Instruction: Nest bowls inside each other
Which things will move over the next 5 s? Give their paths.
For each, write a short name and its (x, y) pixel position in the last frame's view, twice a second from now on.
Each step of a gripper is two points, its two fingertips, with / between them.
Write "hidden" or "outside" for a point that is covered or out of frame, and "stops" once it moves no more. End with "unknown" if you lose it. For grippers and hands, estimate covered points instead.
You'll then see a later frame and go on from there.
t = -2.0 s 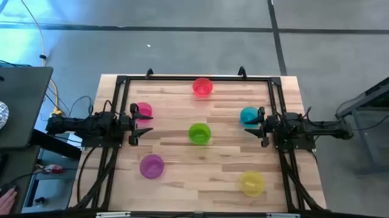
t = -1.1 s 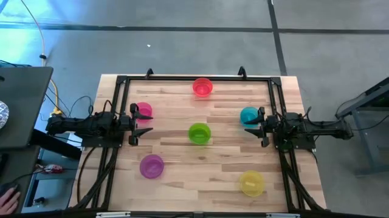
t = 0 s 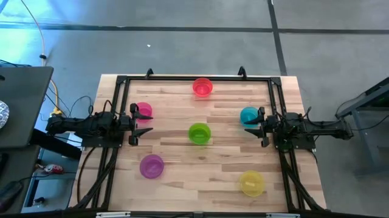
robot's left gripper: (153, 119)/(153, 128) (153, 119)/(153, 129) (153, 118)/(153, 127) (152, 113)/(153, 121) (152, 112)/(153, 121) (152, 113)/(153, 121) (151, 111)/(151, 119) (151, 113)/(151, 120) (150, 109)/(150, 116) (151, 111)/(152, 118) (150, 107)/(151, 113)
robot's right gripper: (244, 129)/(243, 123) (244, 129)/(243, 123) (244, 129)/(243, 123) (244, 129)/(243, 123) (244, 129)/(243, 123) (244, 129)/(243, 123) (248, 117)/(248, 112) (259, 117)/(257, 111) (252, 116)/(251, 112) (255, 114)/(254, 109) (257, 104)/(258, 99)

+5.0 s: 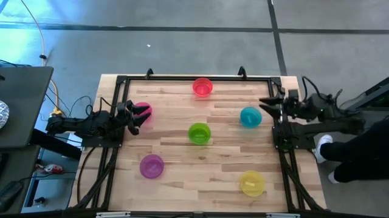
robot's right gripper: (257, 104)/(258, 99) (250, 94)/(254, 92) (256, 97)/(261, 96) (261, 104)/(265, 102) (259, 104)/(264, 101) (253, 106)/(255, 101) (251, 106)/(252, 102) (250, 110)/(252, 106) (248, 110)/(249, 105) stops

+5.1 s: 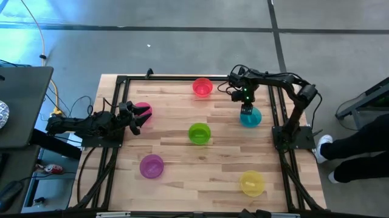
blue bowl: (250, 117) (248, 118) (243, 118) (236, 114) (230, 107) (224, 110) (216, 116) (208, 123) (200, 128) (198, 130) (199, 131)
robot's right gripper: (248, 111)/(248, 107) (248, 111)/(248, 110) (246, 113)/(246, 113) (240, 105)/(240, 105) (236, 101)/(236, 101) (232, 110)/(232, 110) (226, 115)/(226, 115) (213, 126)/(213, 126) (209, 128)/(209, 128) stops

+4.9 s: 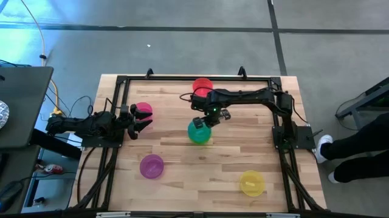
robot's right gripper: (210, 128)/(210, 128) (210, 126)/(210, 126) (208, 128)/(208, 128) (207, 128)/(210, 127) (210, 128)/(210, 128) (209, 131)/(209, 131) (206, 134)/(208, 133) (204, 133)/(208, 130) (205, 125)/(207, 124) (199, 111)/(202, 109) (176, 95)/(177, 95)

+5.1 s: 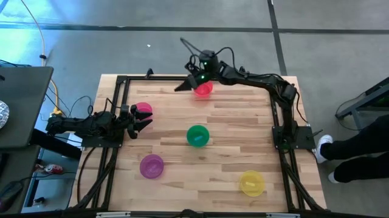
red bowl: (202, 87) (202, 87) (202, 87) (202, 87) (202, 87) (202, 87) (202, 87) (202, 87) (202, 88) (202, 91) (202, 96)
robot's right gripper: (175, 90)/(175, 90) (176, 73)/(175, 70) (194, 75)/(195, 74) (208, 78)/(211, 77) (212, 81)/(215, 80) (213, 85)/(217, 84) (210, 89)/(214, 88) (211, 87)/(214, 86) (210, 90)/(212, 89) stops

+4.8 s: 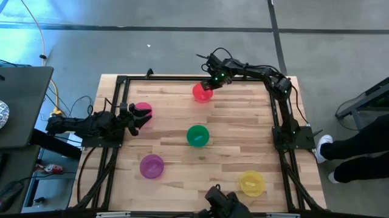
red bowl: (202, 93) (202, 101) (202, 110) (200, 119) (199, 128) (198, 131) (198, 134) (198, 136) stops
robot's right gripper: (210, 90)/(210, 90) (214, 93)/(214, 93) (210, 104)/(210, 104) (207, 115)/(207, 115) (206, 121)/(206, 121) (206, 123)/(206, 123) (205, 128)/(205, 128) (205, 129)/(205, 129) (205, 131)/(206, 130) (203, 131)/(206, 127) (202, 119)/(204, 116)

